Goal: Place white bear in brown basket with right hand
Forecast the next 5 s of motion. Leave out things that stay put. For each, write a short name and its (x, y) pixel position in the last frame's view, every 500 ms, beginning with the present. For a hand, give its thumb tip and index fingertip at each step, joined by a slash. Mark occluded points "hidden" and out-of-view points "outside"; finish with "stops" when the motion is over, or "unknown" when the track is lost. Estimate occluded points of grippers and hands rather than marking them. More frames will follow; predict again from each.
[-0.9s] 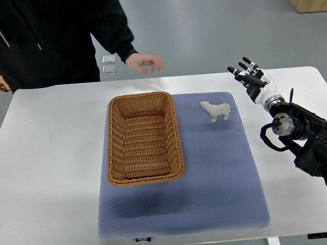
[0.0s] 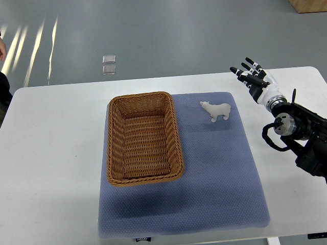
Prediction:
white toy bear: (217, 111) (217, 111) (217, 111) (217, 111) (217, 111) (217, 111) (217, 111) (217, 110) (216, 108) (215, 104) (212, 94)
black and white robot hand: (231, 69)/(247, 59) (231, 64)/(247, 54) (225, 66)/(238, 47) (222, 89)/(224, 64) (220, 112)/(209, 81) (224, 123)/(209, 92) (226, 120)/(214, 96) (223, 119)/(213, 100) (223, 112)/(214, 97) (223, 104)/(215, 92) (218, 92)/(210, 81)

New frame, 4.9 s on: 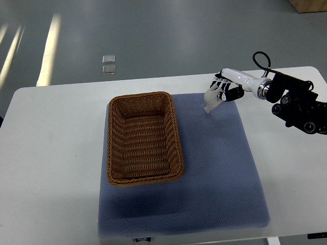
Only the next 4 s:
white toy bear: (214, 97) (206, 79) (169, 76) (158, 106) (149, 131) (144, 148) stops
black and white robot hand: (220, 96)/(211, 86) (214, 76)/(205, 64) (176, 73)/(166, 61) (162, 101)/(145, 86) (153, 118)/(132, 94) (155, 111)/(137, 76) (178, 73)/(183, 41) (219, 66)/(236, 52) (223, 66)/(239, 57)

